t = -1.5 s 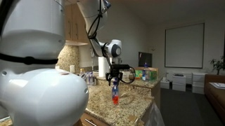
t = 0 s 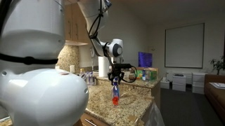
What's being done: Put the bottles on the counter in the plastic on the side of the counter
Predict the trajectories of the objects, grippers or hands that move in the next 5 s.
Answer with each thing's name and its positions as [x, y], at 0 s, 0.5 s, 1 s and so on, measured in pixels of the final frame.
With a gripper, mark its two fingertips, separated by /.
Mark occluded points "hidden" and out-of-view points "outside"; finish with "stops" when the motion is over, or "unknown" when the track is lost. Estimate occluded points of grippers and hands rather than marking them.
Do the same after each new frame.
Fiji bottle with red flower label: [116, 94] [116, 94] [117, 94] [116, 94] [115, 93] [114, 93] [114, 93] [114, 93] [123, 89] [139, 94] [155, 101]
gripper: [119, 84]/[113, 85] [119, 84]/[116, 84] [119, 84]/[116, 84] [122, 82]/[114, 83] [121, 81]/[111, 81] [121, 82]/[110, 82] [119, 83]/[110, 83] [116, 85]/[112, 84] [122, 82]/[119, 81] [150, 79]/[146, 78] [166, 91]/[161, 89]

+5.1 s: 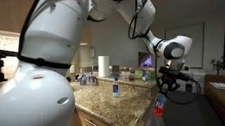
Fiji bottle with red flower label: [160, 104] [157, 110] [154, 117] [154, 122] [160, 123] [159, 124] hidden hidden hidden hidden hidden
gripper: [165, 95]/[160, 93] [159, 107]/[154, 104] [157, 114]/[153, 111] [159, 115]/[154, 111] [168, 119]/[163, 114] [166, 121]/[161, 117] [166, 111]/[158, 107] [168, 98]/[155, 94] [154, 80]/[143, 77] [127, 72]/[119, 69] [122, 76]/[113, 76]

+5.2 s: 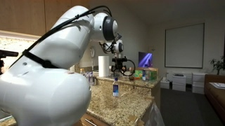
water bottle with blue label: [116, 87] [116, 87] [116, 87] [116, 87] [116, 87] [116, 87] [116, 87] [117, 87] [132, 83] [147, 84] [148, 97]
gripper: [123, 76]/[115, 76] [124, 75]/[115, 74] [120, 78]/[111, 76] [119, 81]/[113, 80] [118, 80]/[116, 80] [119, 79]/[114, 78] [119, 80]/[113, 79] [117, 80]/[114, 79] [130, 72]/[127, 72] [159, 74]/[154, 73] [172, 95]/[167, 92]

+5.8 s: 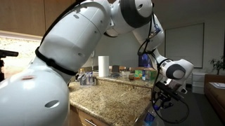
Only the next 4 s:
water bottle with blue label: [150, 118] [150, 118] [153, 120] [155, 122] [155, 125] hidden hidden hidden hidden
gripper: [158, 110]/[154, 107] [157, 111]/[153, 107] [161, 113]/[157, 109] [163, 114]/[159, 110] [163, 115]/[155, 108] [157, 95]/[146, 88] [137, 76]/[126, 73] [120, 73]/[110, 71] [117, 73]/[106, 73]

